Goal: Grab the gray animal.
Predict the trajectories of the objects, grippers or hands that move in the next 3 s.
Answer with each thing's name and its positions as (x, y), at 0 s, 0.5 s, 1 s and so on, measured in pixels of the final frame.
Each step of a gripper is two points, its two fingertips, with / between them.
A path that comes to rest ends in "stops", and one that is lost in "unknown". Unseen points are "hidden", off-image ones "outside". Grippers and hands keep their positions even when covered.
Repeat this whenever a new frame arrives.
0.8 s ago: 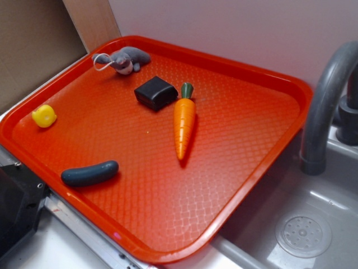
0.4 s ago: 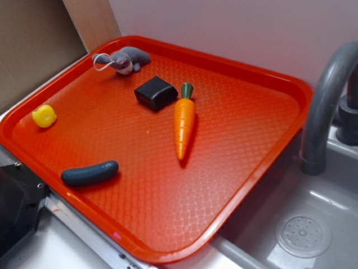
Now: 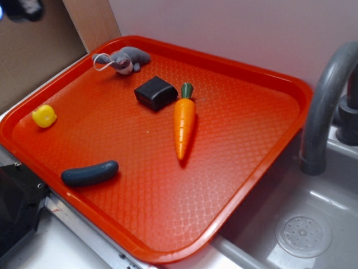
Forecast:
gray plush animal: (123, 60) (123, 60) (123, 60) (123, 60) (123, 60) (114, 60) (91, 30)
robot's right gripper: outside/(33, 14) (52, 31)/(88, 26) (83, 41)/(116, 38) (104, 50)/(133, 41) (109, 56)/(140, 52) (112, 59)/(136, 59) (86, 29)/(113, 30)

